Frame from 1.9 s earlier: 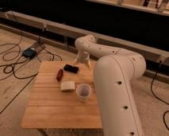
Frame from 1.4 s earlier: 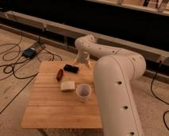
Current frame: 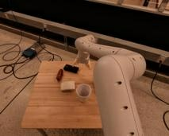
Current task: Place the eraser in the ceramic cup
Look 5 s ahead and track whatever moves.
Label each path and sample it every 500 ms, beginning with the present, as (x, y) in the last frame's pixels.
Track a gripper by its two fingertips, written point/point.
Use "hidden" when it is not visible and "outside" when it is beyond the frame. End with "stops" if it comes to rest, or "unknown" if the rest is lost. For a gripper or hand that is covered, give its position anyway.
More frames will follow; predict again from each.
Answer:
robot's right gripper: (75, 67)/(90, 70) (75, 68)/(90, 70) (74, 70)/(89, 70) (74, 69)/(87, 66) (70, 69)/(83, 64) (68, 71)/(80, 65) (67, 72)/(78, 65) (67, 73)/(77, 66) (67, 73)/(78, 67) (70, 72)/(75, 68) (72, 69)/(73, 68)

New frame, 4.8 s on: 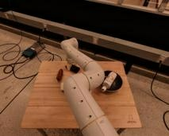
black eraser: (73, 68) (73, 66) (74, 64) (74, 64) (75, 67) (77, 68) (77, 71) (78, 74) (79, 78) (80, 79) (81, 79)
robot's right gripper: (71, 70)/(74, 68) (73, 68)/(74, 68) (74, 65)/(75, 65) (74, 63)/(75, 63) (75, 68)/(76, 67) (77, 68)/(78, 68) (77, 71)/(78, 71) (78, 74)/(79, 74) (79, 78)/(80, 78) (80, 79)/(83, 79) (75, 79)/(87, 79)

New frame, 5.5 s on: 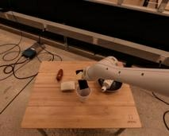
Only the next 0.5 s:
black eraser: (82, 80) (84, 90)

